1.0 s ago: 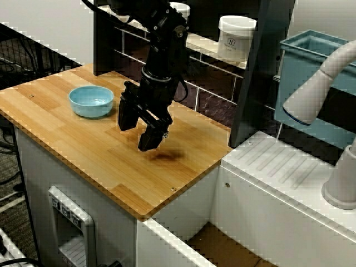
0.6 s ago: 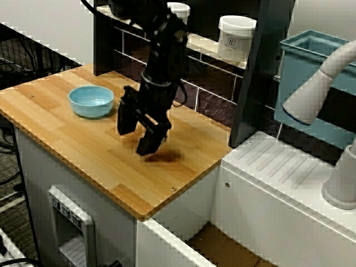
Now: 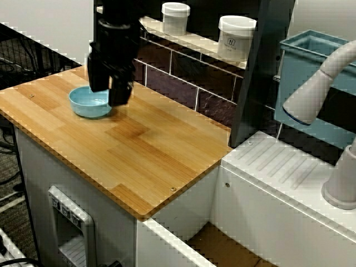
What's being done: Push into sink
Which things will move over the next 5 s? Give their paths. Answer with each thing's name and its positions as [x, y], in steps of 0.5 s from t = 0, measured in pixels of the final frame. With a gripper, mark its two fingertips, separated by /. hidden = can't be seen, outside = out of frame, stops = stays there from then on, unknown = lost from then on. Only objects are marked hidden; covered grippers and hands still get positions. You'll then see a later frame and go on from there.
light blue bowl: [91, 101] [91, 101] [91, 101] [91, 101] [91, 102] [96, 100] [113, 105] [164, 143] [214, 181] [240, 235] [224, 232]
black robot gripper: [97, 90]/[116, 105] [89, 87]/[107, 99] [81, 76]/[98, 85] [75, 85]/[92, 96] [78, 93]/[95, 103] [86, 96]/[103, 104] [102, 102]/[121, 109] [152, 140]/[174, 150] [201, 178]/[226, 191] [205, 218]/[228, 242] [206, 226]/[228, 253]

